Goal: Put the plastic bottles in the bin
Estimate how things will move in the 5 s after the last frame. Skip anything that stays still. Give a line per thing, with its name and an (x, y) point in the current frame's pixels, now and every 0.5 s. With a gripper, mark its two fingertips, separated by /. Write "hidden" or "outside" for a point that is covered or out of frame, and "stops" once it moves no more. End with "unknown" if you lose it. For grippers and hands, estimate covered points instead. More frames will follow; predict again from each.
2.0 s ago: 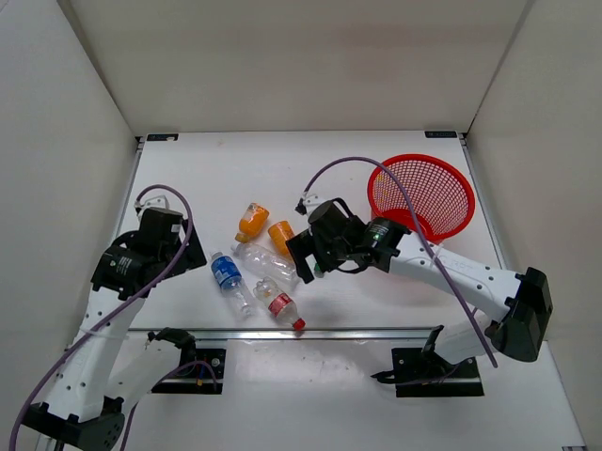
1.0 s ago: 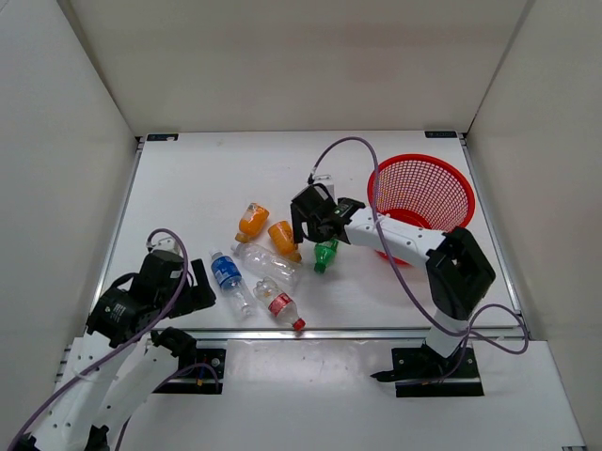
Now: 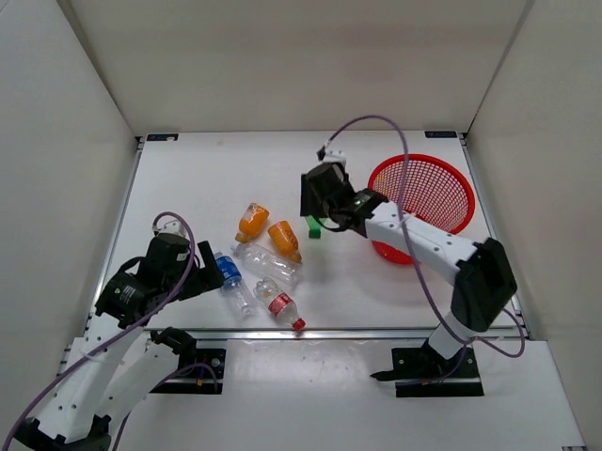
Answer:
green plastic bottle: (316, 210) (400, 185) (409, 230) (399, 229) (398, 229) (398, 229) (398, 229) (381, 221) (363, 212) stops
blue-label water bottle: (233, 283) (234, 283) (232, 285) (224, 280) (215, 257) (315, 154) (413, 156) (403, 177) (387, 200) stops
red mesh bin: (419, 207) (419, 207) (419, 207) (419, 207) (419, 207) (419, 207) (419, 207) (400, 200) (381, 192) stops
robot's left gripper: (190, 286)/(223, 275) (201, 289)/(232, 276) (212, 283)/(240, 268) (212, 295)/(239, 281) (204, 271)/(226, 258) (292, 166)/(319, 163) (402, 157)/(427, 161) (401, 191)/(431, 198) (285, 175)/(319, 177) (232, 283)/(263, 278) (255, 306)/(285, 298)
robot's right gripper: (309, 204)/(328, 203) (406, 155)/(426, 160) (433, 174)/(471, 186) (505, 206)/(544, 235) (495, 251)/(528, 280) (483, 267)/(511, 297) (465, 259)/(491, 286) (440, 249)/(464, 273) (406, 232)/(431, 248) (387, 258)/(417, 264) (385, 261)/(416, 267)

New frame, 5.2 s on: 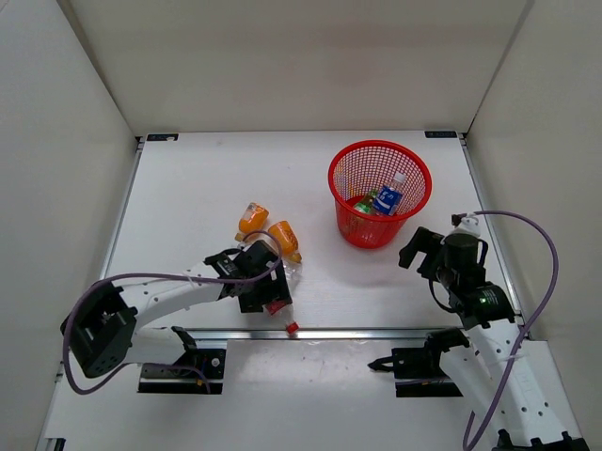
red-label cola bottle: (276, 304) (289, 260) (330, 156) (353, 158) (351, 184) (351, 197) (351, 197) hidden hidden (351, 198) (351, 199)
clear unlabelled bottle: (268, 264) (270, 262) (269, 265) (269, 265) (268, 265) (268, 265) (268, 265) (283, 219) (334, 175) (371, 179) (372, 186)
robot's left gripper: (262, 308)/(291, 299) (247, 297)/(270, 287) (322, 150)/(349, 148) (360, 154)/(393, 158) (206, 206)/(240, 199) (180, 268)/(214, 255) (177, 270)/(211, 258) (180, 268)/(213, 255) (201, 266)/(232, 253) (245, 262)/(274, 252) (263, 245)/(291, 233)
robot's right gripper: (402, 252)/(433, 263) (410, 253)/(441, 266) (456, 240)/(488, 261) (450, 206)/(489, 217) (321, 226)/(350, 203) (271, 275)/(281, 246) (265, 282)/(274, 255) (265, 268)/(272, 252) (367, 150)/(385, 144) (377, 167)/(412, 162) (454, 202)/(490, 216)

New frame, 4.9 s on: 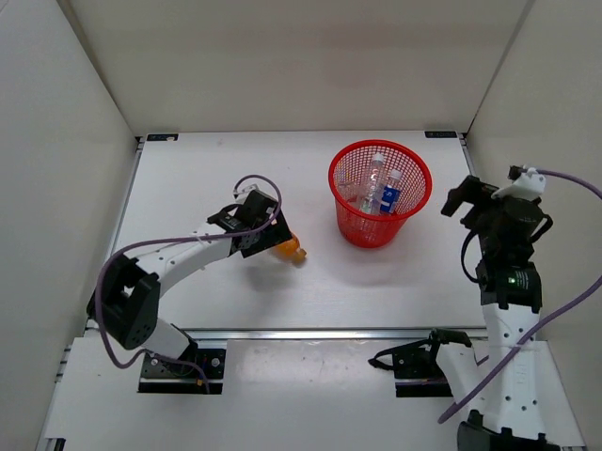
orange juice bottle: (286, 243) (286, 242) (311, 161) (364, 167) (400, 205) hidden (400, 205) stops
orange juice bottle: hidden (252, 225) (252, 224) (252, 224) (252, 224) (252, 224) (251, 224) (251, 218) (288, 184) (373, 150) (388, 198)
robot's left gripper: (260, 248)/(289, 236) (276, 247)/(297, 239) (298, 168)/(323, 160) (362, 162)/(395, 161) (251, 191)/(285, 186) (172, 274)/(205, 259) (182, 281)/(215, 269) (189, 279)/(220, 268) (200, 262)/(231, 250) (210, 248)/(241, 237) (217, 212)/(247, 201)
robot's right gripper: (451, 191)/(488, 203) (439, 214)/(473, 227) (458, 238)/(487, 261) (448, 232)/(479, 250) (386, 194)/(424, 192) (253, 202)/(283, 193) (240, 211)/(270, 211) (250, 213)/(267, 213) (258, 158)/(279, 154) (369, 155)/(391, 155) (378, 153)/(413, 154)

